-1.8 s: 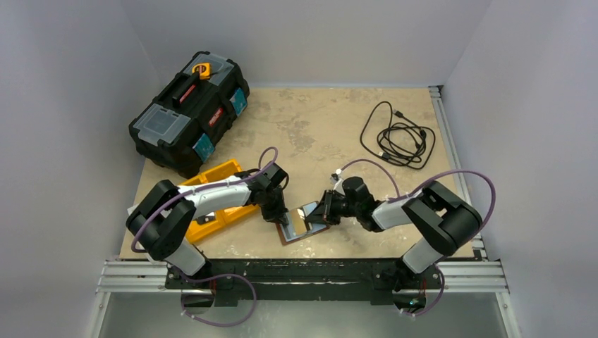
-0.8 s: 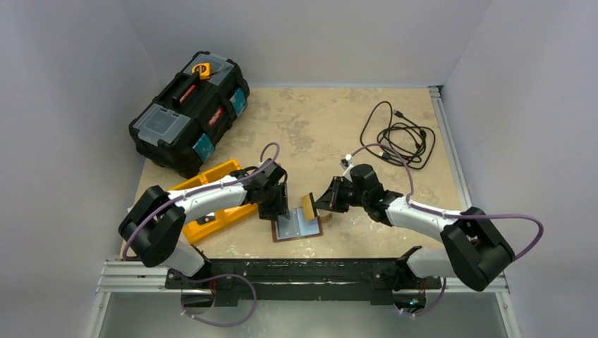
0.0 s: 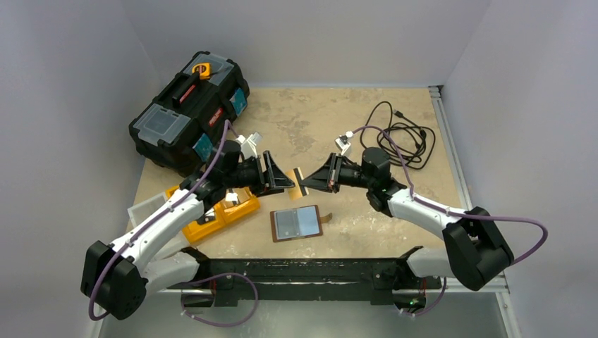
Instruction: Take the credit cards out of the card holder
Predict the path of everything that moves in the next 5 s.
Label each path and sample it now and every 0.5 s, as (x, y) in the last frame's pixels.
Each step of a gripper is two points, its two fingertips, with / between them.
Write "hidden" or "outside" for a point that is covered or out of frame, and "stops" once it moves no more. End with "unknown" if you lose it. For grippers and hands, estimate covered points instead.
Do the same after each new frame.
gold credit card: (296, 184) (294, 183) (247, 185) (235, 194) (235, 195) (236, 193) (236, 193) hidden hidden hidden hidden
robot's left gripper: (284, 189)/(293, 184) (293, 185)/(293, 185) (249, 186)/(249, 186) (227, 186)/(227, 186) (225, 190)/(227, 190) (229, 184)/(246, 179) (246, 192)/(266, 187) (247, 198)/(266, 194) (247, 206)/(266, 202) (269, 219)/(280, 217) (279, 226)/(285, 224)
robot's right gripper: (302, 183)/(302, 183) (301, 183)/(303, 185) (303, 180)/(316, 185) (306, 182)/(320, 187) (306, 181)/(321, 185) (305, 188)/(322, 191) (285, 212)/(301, 210) (281, 222)/(294, 219) (284, 223)/(290, 222) stops

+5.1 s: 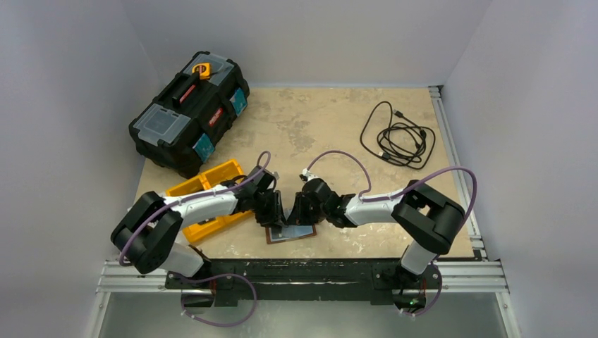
robot's left gripper: (283, 227)/(287, 226) (283, 227)/(283, 227) (288, 227)/(288, 227) (301, 226)/(310, 225) (302, 225)/(313, 224) (274, 212)/(282, 211) (277, 217)/(278, 216) (281, 219)/(281, 219) (275, 222)/(276, 221) (276, 222)/(277, 222) (281, 222)/(281, 222)
robot's right gripper: (288, 223)/(288, 223) (290, 223)/(293, 223) (299, 210)/(307, 210) (311, 210)/(320, 210) (313, 212)/(322, 213) (305, 216)/(313, 216) (288, 223)/(294, 223) stops

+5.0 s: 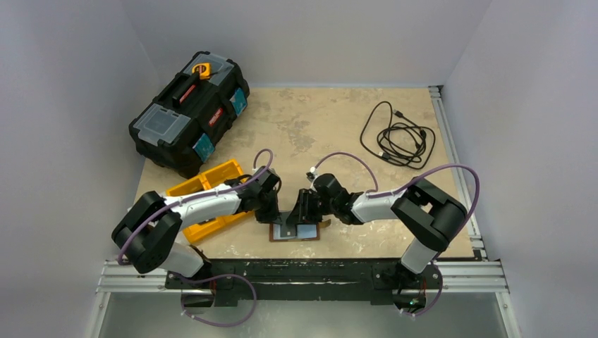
black credit card: (289, 225) (292, 224) (292, 224) (294, 223) (298, 222) (300, 221) (309, 214) (301, 206) (293, 199) (273, 195) (229, 201)
robot's left gripper: (281, 222)/(281, 222) (284, 222)/(284, 222) (284, 222)/(284, 222) (284, 222)/(284, 222) (284, 222)/(284, 222) (284, 222)/(284, 222) (283, 221)/(283, 221) (273, 210)/(285, 207) (272, 197)/(282, 194) (281, 197)/(286, 195) (266, 197)/(266, 197)
robot's right gripper: (288, 221)/(293, 222) (297, 220)/(301, 222) (299, 224)/(300, 225) (301, 223)/(301, 223) (302, 220)/(305, 222) (303, 220)/(303, 220) (312, 211)/(312, 211) (309, 202)/(309, 202) (294, 193)/(294, 193) (287, 191)/(287, 191) (285, 190)/(295, 195)

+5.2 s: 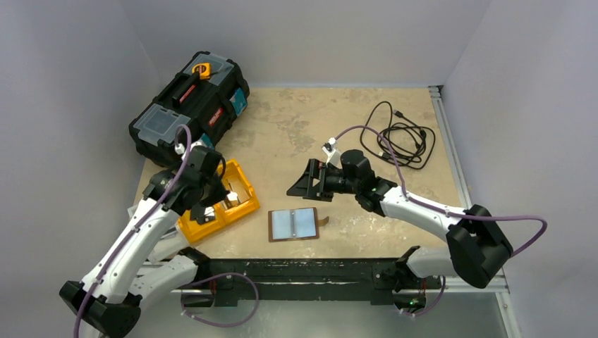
robot's left gripper: (226, 195)/(226, 195) (193, 201)/(193, 201) (189, 206)/(200, 202) (209, 198)/(225, 191) (228, 199)/(243, 193) (241, 206)/(255, 202) (262, 218)/(272, 215) (273, 223)/(281, 221) (276, 223)/(283, 222) (283, 224)/(283, 224) (281, 224)/(281, 224)
robot's right gripper: (288, 193)/(302, 196) (292, 193)/(308, 195) (294, 193)/(312, 195) (283, 205)/(301, 204) (279, 218)/(290, 216) (283, 221)/(287, 220) (287, 221)/(287, 221) (286, 221)/(286, 221) (286, 221)/(286, 221) (287, 220)/(287, 220) (290, 212)/(296, 212)

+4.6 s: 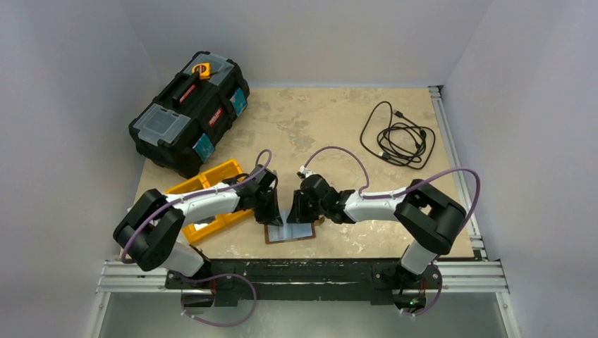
robot's left gripper: (282, 224)/(282, 224) (280, 225)/(284, 224) (289, 223)/(297, 222) (297, 223)/(308, 221) (299, 220)/(314, 217) (296, 215)/(312, 212) (276, 213)/(283, 211) (272, 221)/(273, 221) (273, 223)/(273, 223) (278, 222)/(278, 222) (269, 222)/(270, 222)
robot's right gripper: (288, 220)/(289, 220) (294, 208)/(299, 208) (304, 208)/(309, 208) (310, 206)/(315, 207) (312, 206)/(317, 207) (313, 207)/(319, 207) (296, 215)/(301, 215) (282, 222)/(287, 222) stops

